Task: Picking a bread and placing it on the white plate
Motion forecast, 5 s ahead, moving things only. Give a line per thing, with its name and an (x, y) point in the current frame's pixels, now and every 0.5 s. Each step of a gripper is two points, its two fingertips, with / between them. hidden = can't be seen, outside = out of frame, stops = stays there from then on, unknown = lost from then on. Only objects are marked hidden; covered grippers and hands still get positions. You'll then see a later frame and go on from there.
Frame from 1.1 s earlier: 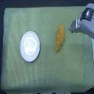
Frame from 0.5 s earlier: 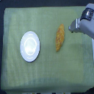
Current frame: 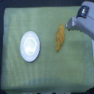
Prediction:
golden bread: (60, 38) (60, 38) (60, 38) (60, 38) (60, 38) (61, 39) (61, 38) (61, 37) (61, 35) (52, 37) (38, 44)
robot gripper: (69, 30)/(81, 32) (64, 30)/(75, 31) (58, 30)/(69, 31) (56, 31)/(66, 32) (56, 33)/(66, 34) (57, 34)/(66, 35) (58, 34)/(66, 35) (59, 32)/(65, 33) (59, 29)/(64, 29) (50, 31)/(56, 32) (36, 37)/(42, 38)

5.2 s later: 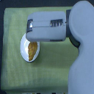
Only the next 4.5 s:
golden bread: (33, 46) (29, 46) (30, 46) (30, 46) (31, 45) (31, 44) stops
robot gripper: (31, 40)/(37, 40) (27, 40)/(33, 41) (27, 40)/(33, 41) (27, 40)/(34, 40) (25, 40)/(35, 41) (23, 40)/(35, 41) (25, 37)/(37, 38) (31, 31)/(43, 32) (41, 28)/(54, 29) (53, 29)/(66, 31)

